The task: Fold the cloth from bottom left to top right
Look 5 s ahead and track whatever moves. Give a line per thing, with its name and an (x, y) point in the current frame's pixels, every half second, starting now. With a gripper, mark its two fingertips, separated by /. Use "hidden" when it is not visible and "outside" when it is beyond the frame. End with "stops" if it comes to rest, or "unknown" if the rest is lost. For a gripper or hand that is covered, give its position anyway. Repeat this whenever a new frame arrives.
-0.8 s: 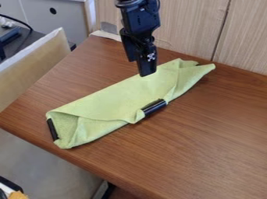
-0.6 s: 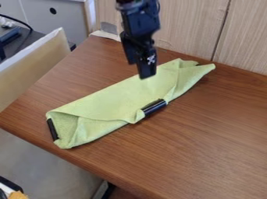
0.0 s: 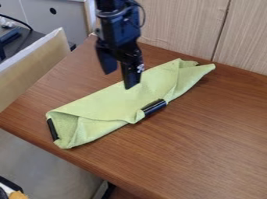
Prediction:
light green cloth with black tape: (126, 102) (126, 102) (126, 102) (126, 102) (126, 102) (126, 102) (126, 101) (141, 93) (151, 83) (154, 83) (157, 83)
black robot gripper: (110, 73)/(133, 87) (65, 90)/(99, 100) (37, 115)/(74, 116) (29, 132)/(65, 128) (34, 143)/(67, 139) (42, 138)/(63, 136) (51, 133)/(59, 133) (79, 99)/(86, 98) (128, 67)/(135, 66) (134, 72)/(146, 71) (140, 77)/(157, 75)

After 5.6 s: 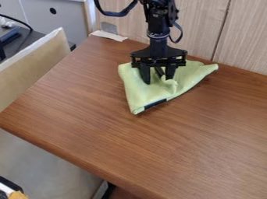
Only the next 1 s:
light green cloth with black tape: (161, 83) (157, 83) (155, 84)
black robot gripper: (147, 84)/(169, 80) (147, 75)/(175, 73) (144, 59)/(176, 60)

